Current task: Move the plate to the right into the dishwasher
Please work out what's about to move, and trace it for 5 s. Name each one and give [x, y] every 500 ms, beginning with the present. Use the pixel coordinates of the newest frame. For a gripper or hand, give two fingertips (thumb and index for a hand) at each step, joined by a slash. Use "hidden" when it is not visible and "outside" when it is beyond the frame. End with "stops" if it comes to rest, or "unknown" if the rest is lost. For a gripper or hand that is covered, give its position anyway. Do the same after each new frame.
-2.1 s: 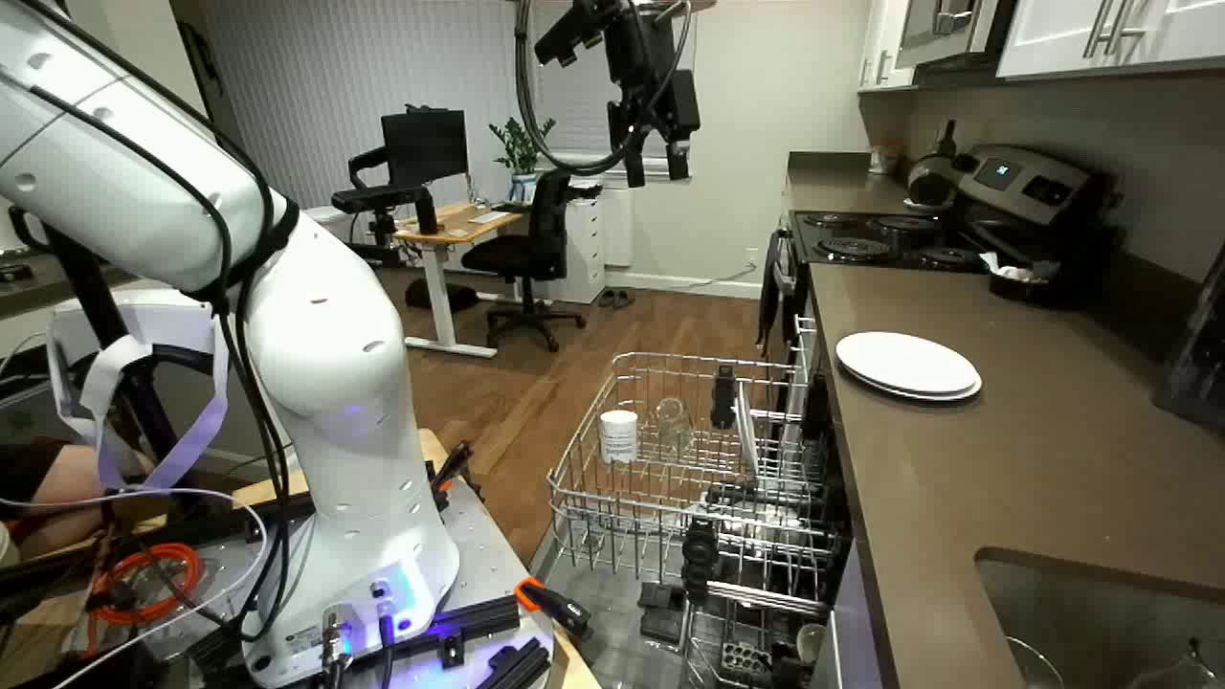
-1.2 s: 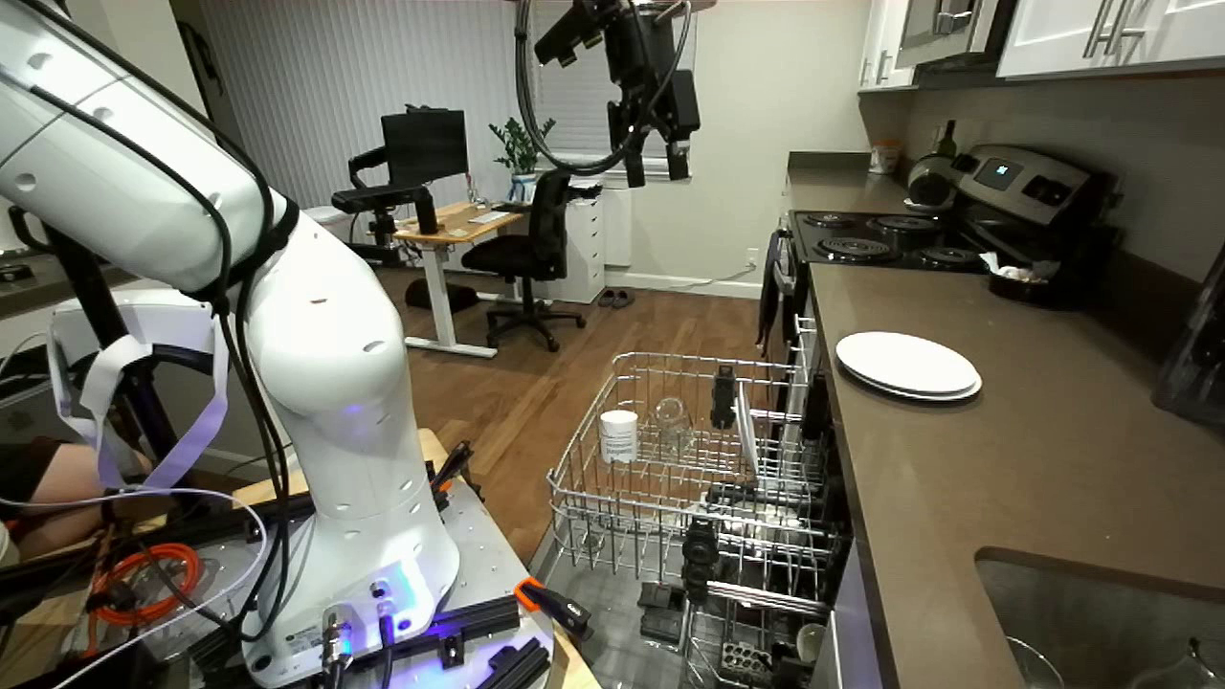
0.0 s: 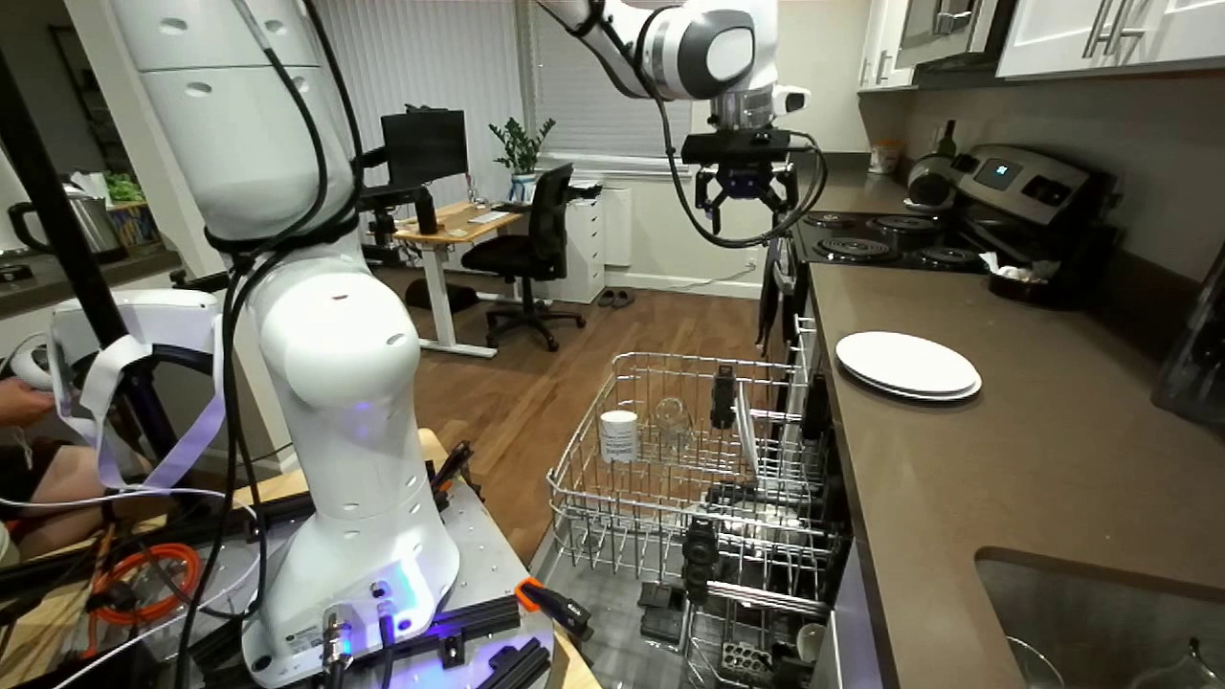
white plate: [747, 429] [747, 429] [747, 429] [747, 429] [747, 429] [747, 429] [747, 429] [748, 429] [746, 430] [740, 412] [733, 381]
human hand: [38, 389]/[55, 402] [52, 414]/[75, 429] [83, 433]/[104, 449] [92, 426]/[111, 440] [83, 401]/[101, 414] [73, 377]/[91, 388] [76, 389]/[93, 400] [73, 369]/[91, 382] [59, 333]/[77, 346] [42, 288]/[65, 303] [25, 237]/[55, 256]
gripper: [773, 236]/[719, 234] [764, 287]/[715, 283] [780, 326]/[733, 324] [788, 347]/[742, 343] [782, 360]/[737, 354] [772, 381]/[728, 374] [768, 405]/[729, 400] [757, 412]/[736, 409] [746, 408]/[740, 407] [748, 393]/[741, 391] [733, 363]/[726, 362]

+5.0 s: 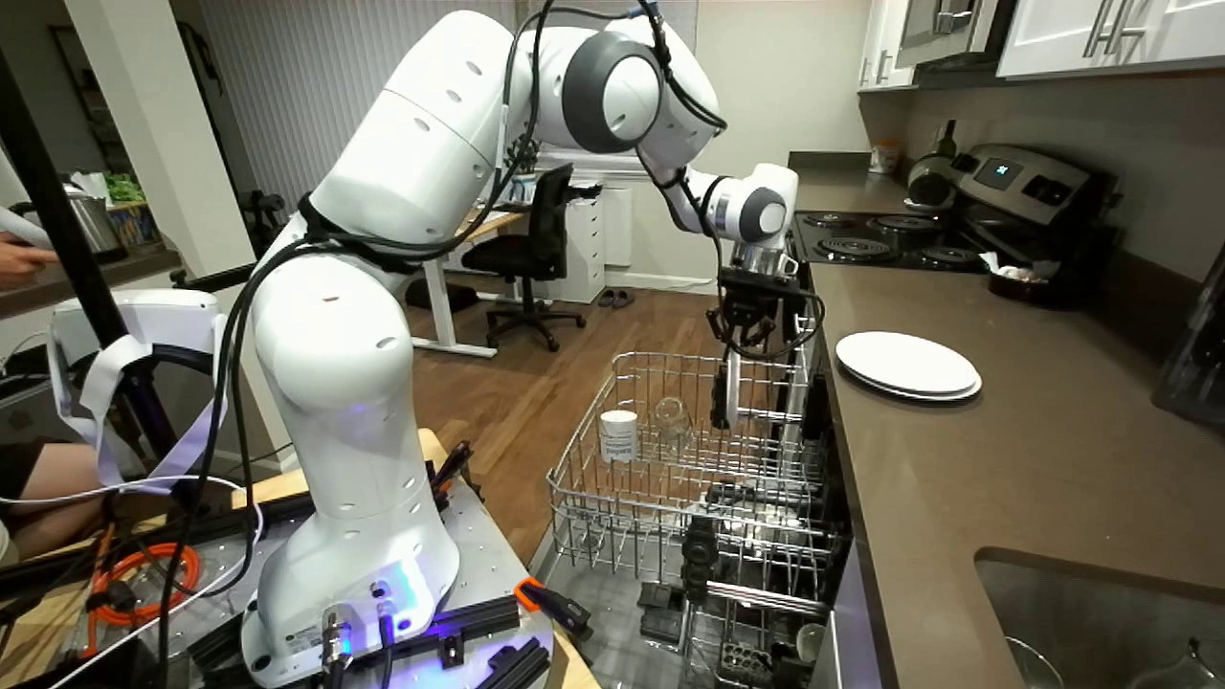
white plate: [733, 381] [699, 372] [671, 383] [650, 401] [639, 410] [635, 425] [640, 436] [646, 448] [648, 458] [650, 468] [650, 477]
gripper: [733, 363]/[726, 362] [701, 345]/[693, 344] [672, 352]/[665, 351] [648, 374]/[640, 372] [638, 379]/[630, 376] [633, 400]/[625, 397] [642, 416]/[635, 413] [648, 425]/[640, 423] [650, 434]/[642, 431] [653, 447]/[646, 444] [653, 453]/[641, 448]

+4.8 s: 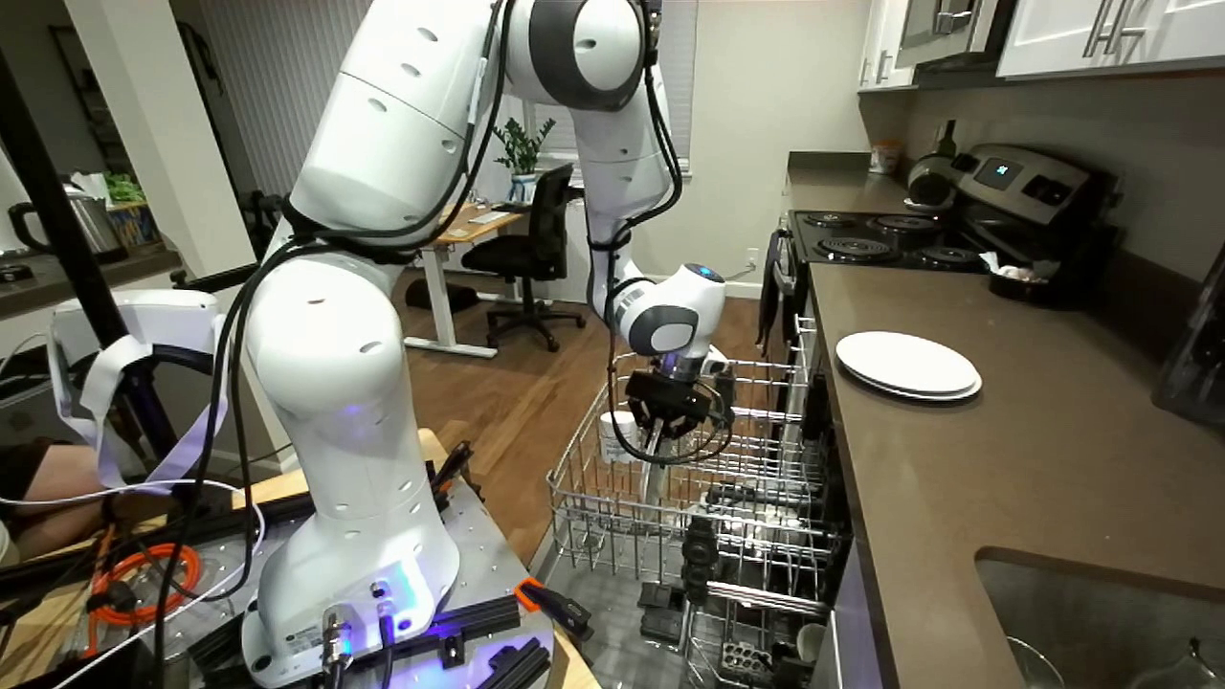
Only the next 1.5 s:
gripper: [655, 449]/[648, 447] [647, 456]/[623, 445] [653, 432]/[612, 412] [676, 402]/[631, 388]

